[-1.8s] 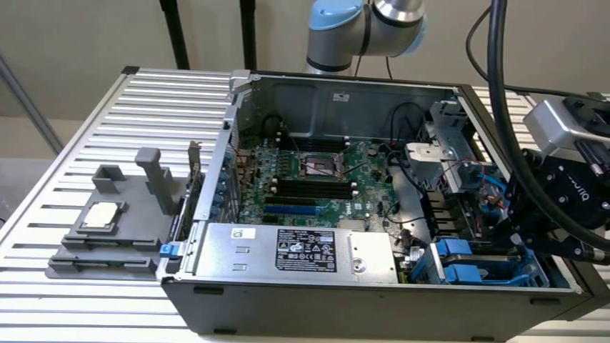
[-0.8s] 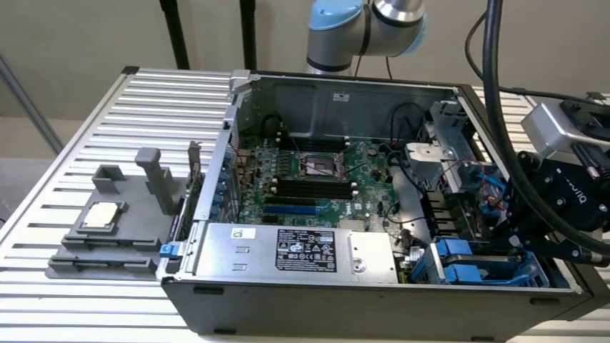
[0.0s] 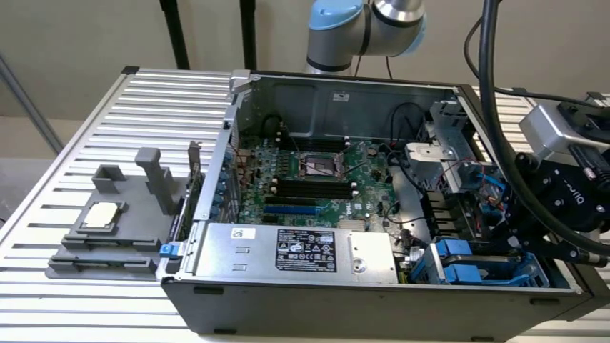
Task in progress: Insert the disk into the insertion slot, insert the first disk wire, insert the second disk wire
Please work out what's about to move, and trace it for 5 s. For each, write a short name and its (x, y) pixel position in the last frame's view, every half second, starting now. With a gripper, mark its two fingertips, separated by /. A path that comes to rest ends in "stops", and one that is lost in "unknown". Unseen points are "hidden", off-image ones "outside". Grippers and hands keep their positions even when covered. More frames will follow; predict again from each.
gripper: (497, 238)/(499, 243) (496, 238)/(498, 243) (501, 230)/(504, 240) (499, 228)/(503, 239) (483, 231)/(487, 242) (476, 231)/(480, 243) (475, 231)/(479, 243) (474, 231)/(478, 243) (474, 231)/(478, 243) (475, 221)/(479, 233) (479, 212)/(484, 223)

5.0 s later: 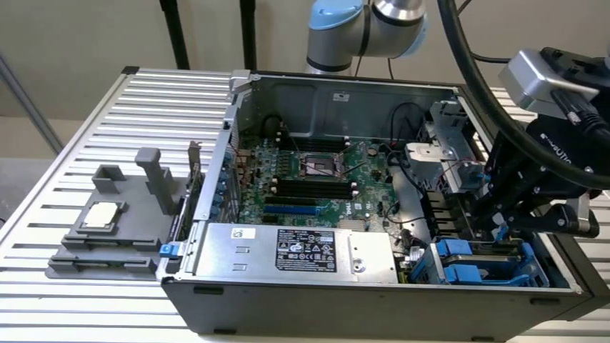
gripper: (479, 212)/(484, 223) (483, 206)/(489, 223) (483, 199)/(492, 221) (486, 199)/(495, 221) (486, 203)/(495, 224) (486, 204)/(494, 224) (488, 208)/(494, 222) (489, 214)/(492, 219) (489, 217)/(491, 221) (487, 220)/(489, 224) (486, 224)/(488, 229)

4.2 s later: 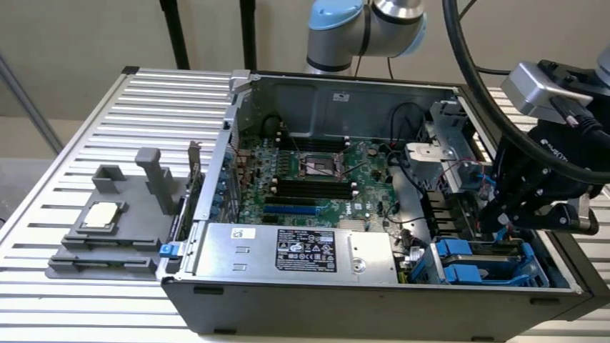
gripper: (488, 218)/(490, 223) (486, 221)/(488, 226) (487, 226)/(489, 230) (490, 227)/(492, 232) (490, 234)/(492, 239) (490, 233)/(492, 238) (489, 234)/(491, 239) (488, 235)/(490, 240) (488, 235)/(490, 240) (488, 231)/(493, 242) (486, 230)/(491, 242)

